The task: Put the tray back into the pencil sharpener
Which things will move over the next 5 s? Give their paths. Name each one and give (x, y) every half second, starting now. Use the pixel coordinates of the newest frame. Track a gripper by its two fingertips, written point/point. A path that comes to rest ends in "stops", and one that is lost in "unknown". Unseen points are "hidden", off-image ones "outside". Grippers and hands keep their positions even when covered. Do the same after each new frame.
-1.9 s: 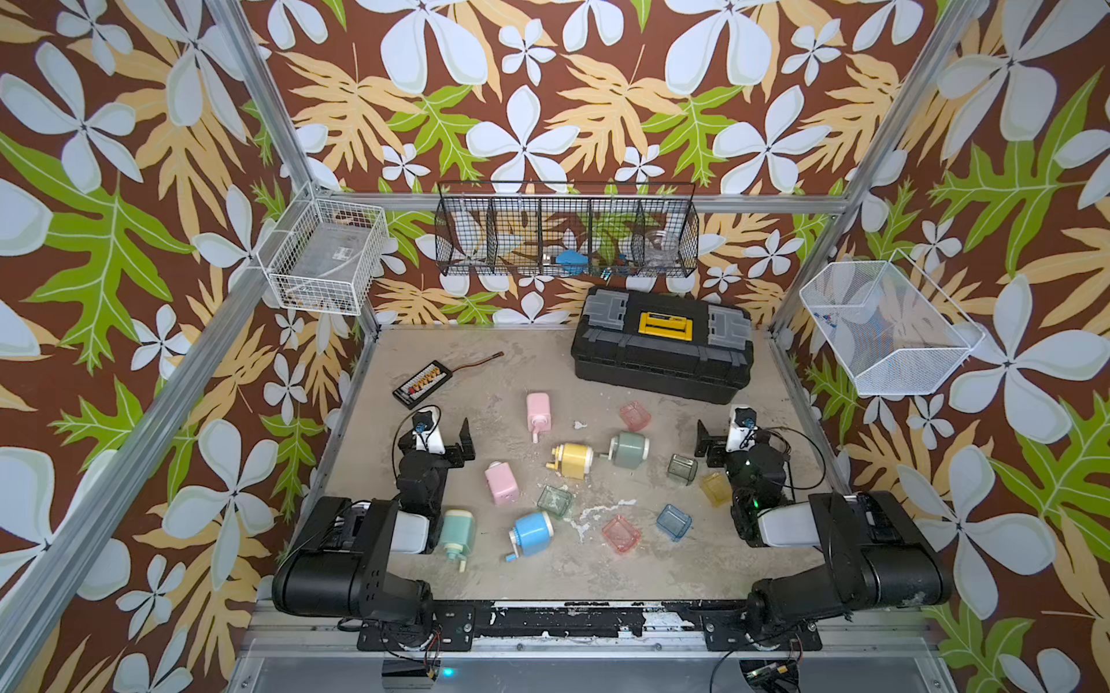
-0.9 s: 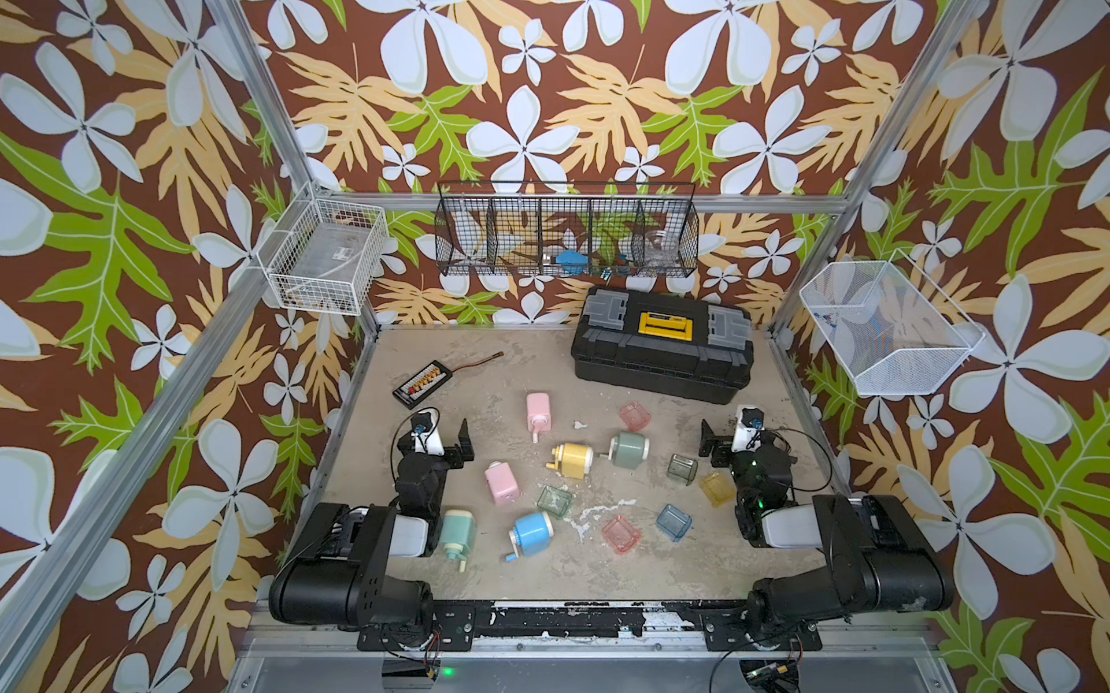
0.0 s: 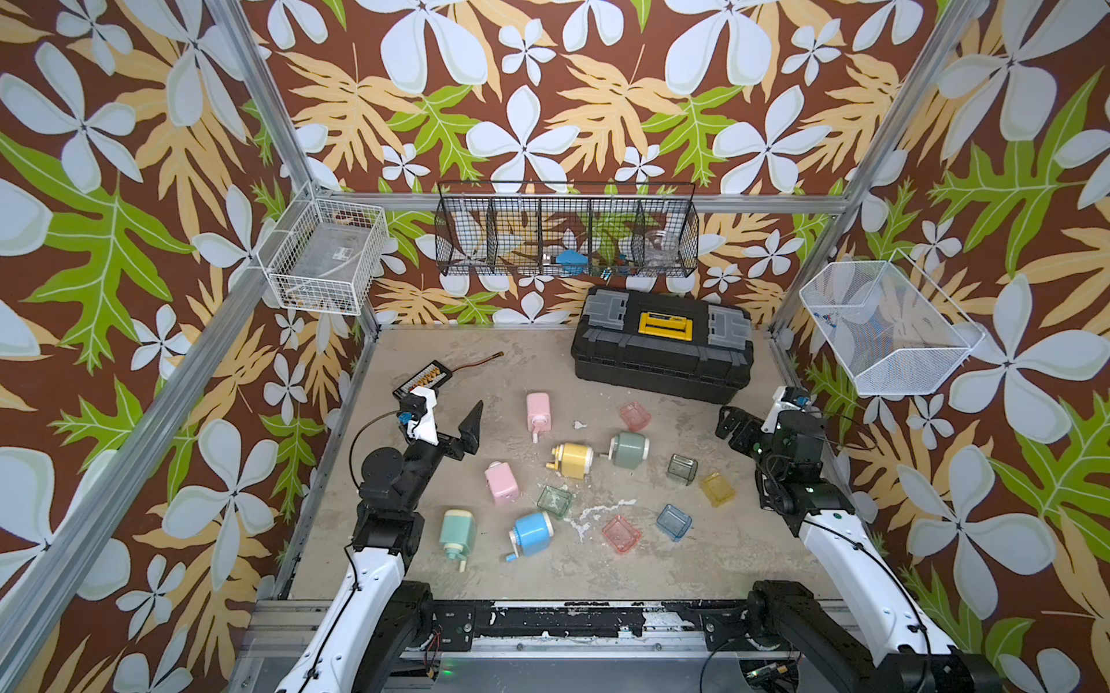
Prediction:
clear pink tray: (619, 534) (619, 534) (619, 534) (619, 534) (619, 532) (612, 504) (609, 508) (609, 520) stops
robot's left gripper: (437, 390)/(479, 402) (454, 405)/(490, 419) (452, 410)/(485, 416) (451, 411)/(485, 416) (449, 409)/(482, 414) (445, 405)/(480, 411) (435, 397)/(473, 401) (424, 392)/(462, 391) (429, 384)/(471, 391) (464, 364)/(497, 394) (484, 383)/(517, 399)
robot's right gripper: (724, 409)/(762, 427) (664, 463)/(695, 465) (631, 520)/(657, 509) (624, 530)/(639, 522) (627, 527)/(629, 526) (621, 499)/(622, 499) (616, 494)/(616, 494) (614, 517)/(614, 516) (606, 526)/(605, 507) (602, 488)/(610, 464) (615, 452)/(636, 430)

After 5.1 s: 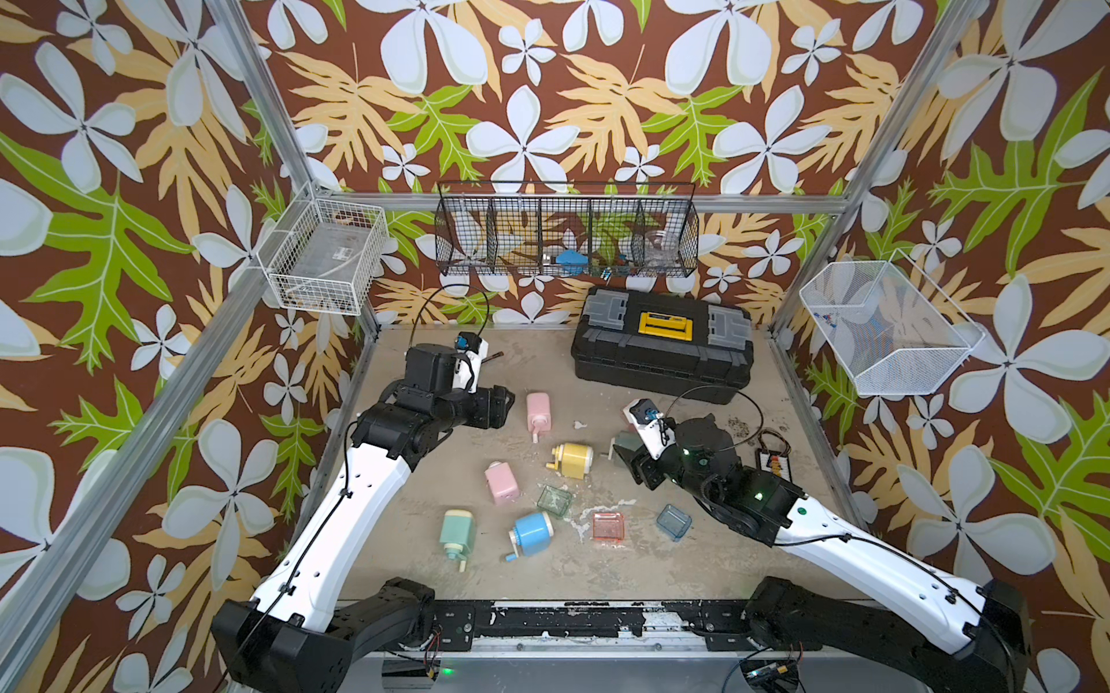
pink pencil sharpener: (501, 482) (501, 482) (501, 482) (501, 482) (501, 482) (522, 471) (571, 516) (576, 542) stops
robot's left gripper: (480, 393)/(515, 399) (467, 463)/(502, 442) (475, 484)/(516, 461) (479, 491)/(511, 476) (488, 483)/(512, 473) (509, 472)/(535, 460) (554, 518)/(580, 502) (552, 553)/(573, 531) (561, 555)/(579, 532) stops
robot's right gripper: (616, 446)/(641, 424) (626, 450)/(656, 441) (644, 455)/(675, 450) (649, 457)/(679, 454) (652, 463)/(682, 459) (658, 464)/(688, 461) (667, 465)/(697, 463) stops

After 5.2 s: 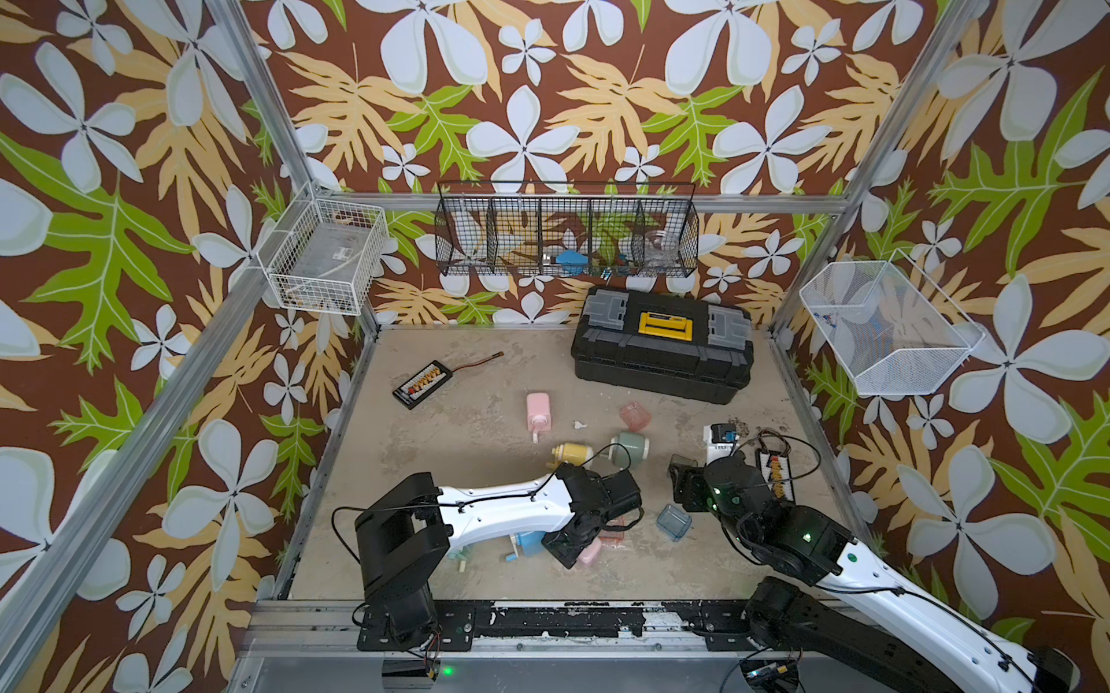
robot's left gripper: (563, 555)/(587, 526) (570, 550)/(601, 513) (546, 504)/(583, 479) (533, 447)/(583, 468) (561, 445)/(597, 494) (550, 449)/(579, 498) (567, 497)/(570, 552) (577, 502)/(568, 555) (588, 511)/(574, 561) (589, 517)/(574, 565) (581, 526)/(569, 562)
robot's right gripper: (671, 466)/(703, 466) (672, 468)/(704, 468) (670, 470)/(700, 471) (662, 482)/(691, 485) (661, 496)/(687, 499) (649, 512)/(671, 512) (625, 520)/(642, 520) (619, 526)/(629, 526) (627, 524)/(631, 524) (637, 526)/(645, 526) (636, 527)/(643, 527)

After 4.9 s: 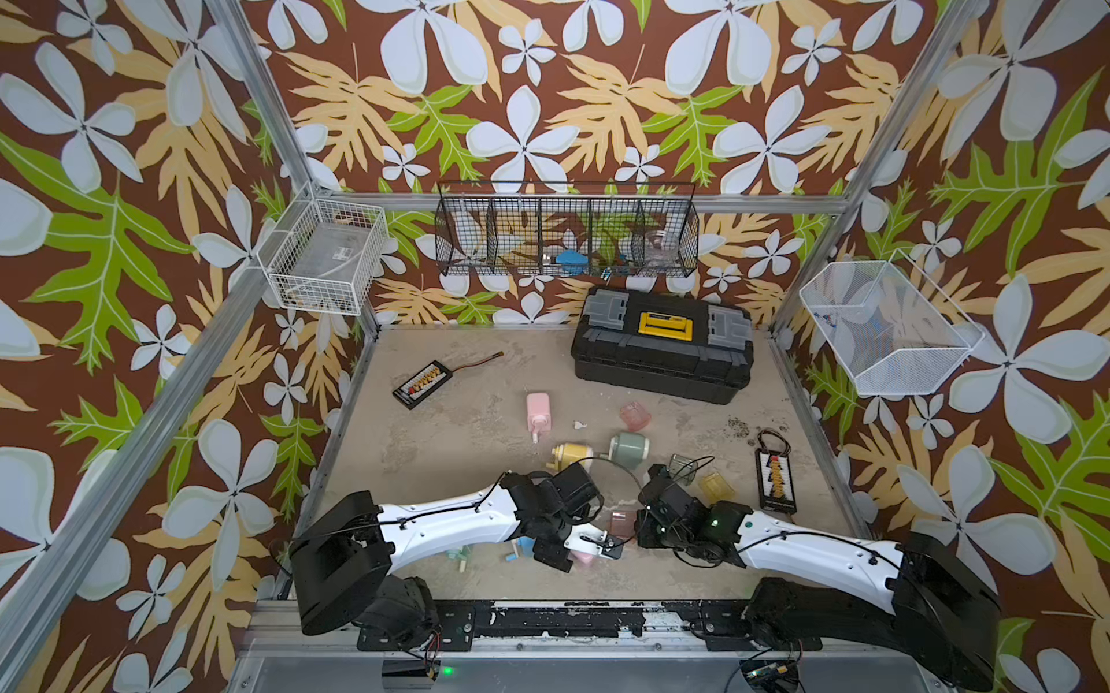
clear pink tray: (623, 525) (625, 526) (629, 528) (625, 528) (619, 528) (619, 528) (617, 528) (612, 528) (611, 526) (607, 507) (595, 471)
pink pencil sharpener: (578, 544) (583, 541) (592, 536) (595, 528) (599, 528) (602, 528) (604, 528) (604, 528) (604, 526) (600, 508) (572, 460)
robot's left gripper: (583, 524)/(570, 563) (583, 527)/(574, 557) (585, 523)/(583, 553) (587, 514)/(588, 544) (589, 515)/(592, 544) (592, 514)/(595, 543) (594, 514)/(597, 543) (594, 514)/(598, 543) (595, 514)/(599, 543) (595, 508)/(604, 537) (554, 457)/(577, 476)
robot's right gripper: (636, 527)/(643, 527) (634, 525)/(644, 525) (636, 525)/(643, 526) (637, 527)/(640, 528) (631, 527)/(635, 527) (622, 524)/(634, 525) (644, 529)/(648, 529) (623, 530)/(626, 530) (623, 532)/(629, 532) (651, 507)/(657, 507) (658, 500)/(665, 501)

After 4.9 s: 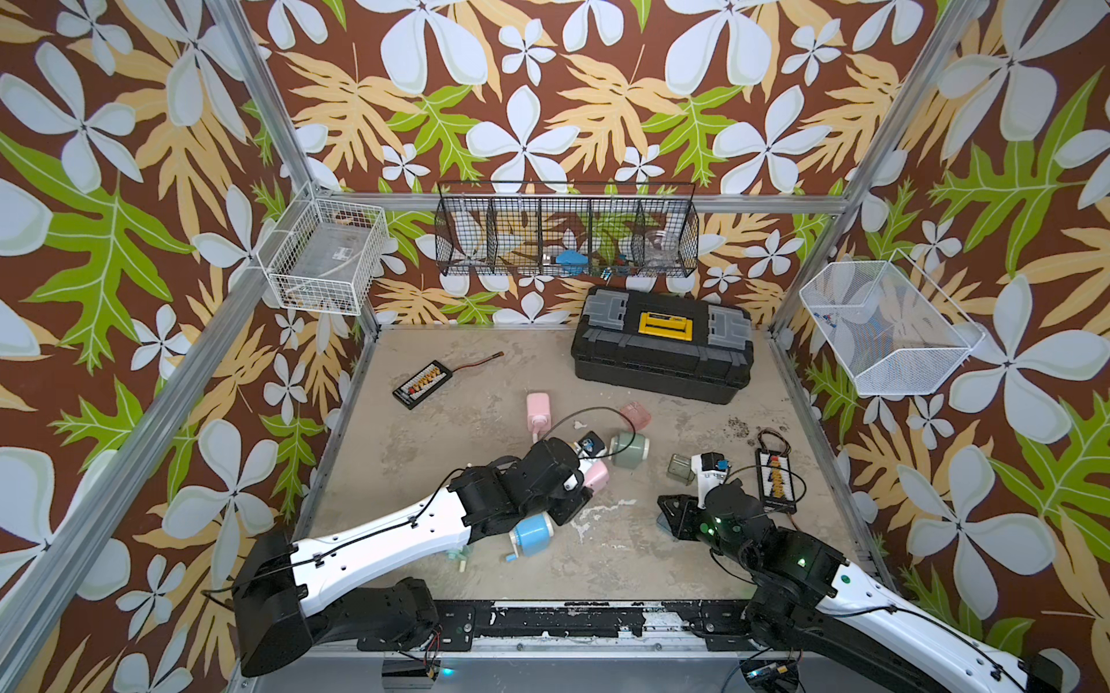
pink pencil sharpener: (588, 475) (510, 402) (491, 409) (481, 410) stops
robot's left gripper: (569, 469)/(589, 491) (489, 421)/(515, 424) (478, 409)/(502, 409) (467, 416)/(491, 416) (464, 418)/(500, 416) (452, 398)/(494, 393) (467, 400)/(505, 403) (463, 401)/(499, 405) (456, 399)/(493, 402) stops
robot's right gripper: (659, 500)/(665, 501) (656, 501)/(663, 501) (654, 504)/(661, 504) (653, 506)/(659, 506) (652, 506)/(660, 506) (645, 510)/(655, 509) (606, 515)/(619, 512) (588, 508)/(606, 507) (566, 500)/(584, 502) (559, 501)/(573, 503) (570, 505)/(574, 505)

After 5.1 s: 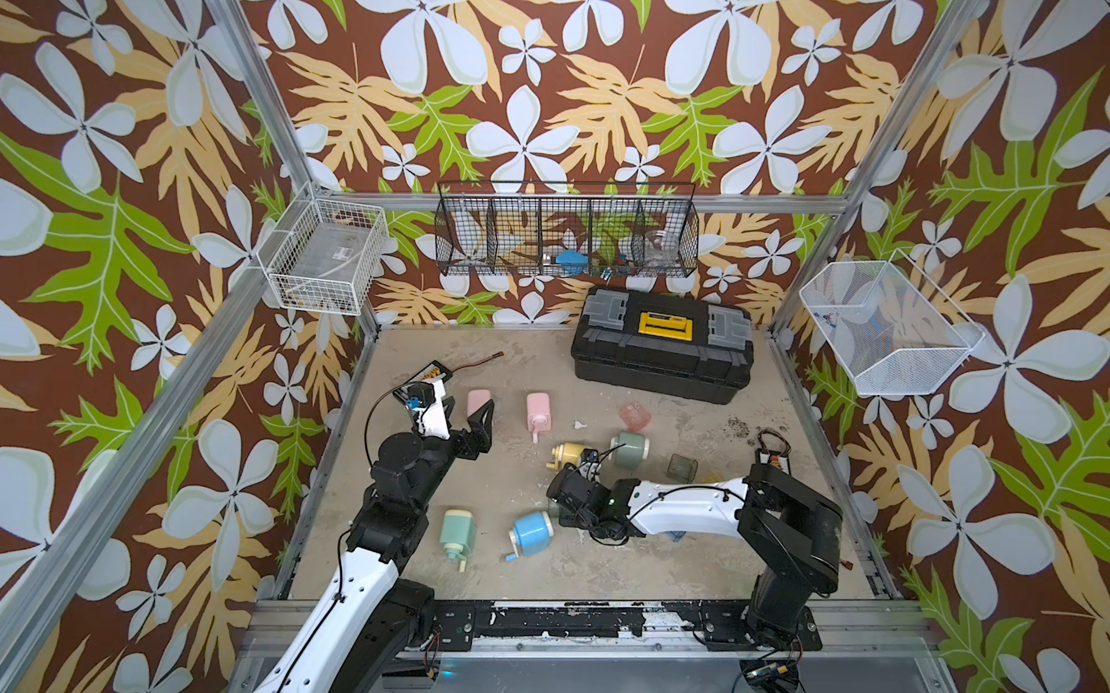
clear green tray: (560, 502) (585, 508) (616, 510) stops
robot's left gripper: (453, 399)/(491, 402) (453, 399)/(490, 402) (454, 400)/(491, 403) (450, 400)/(486, 398) (443, 424)/(478, 414) (448, 480)/(486, 470) (437, 517)/(478, 510) (440, 526)/(482, 521) (443, 534)/(485, 530) (443, 538)/(477, 535) (446, 521)/(474, 517)
robot's right gripper: (573, 505)/(574, 505) (600, 503)/(600, 503) (633, 504)/(633, 504) (620, 491)/(638, 488) (644, 484)/(661, 482) stops

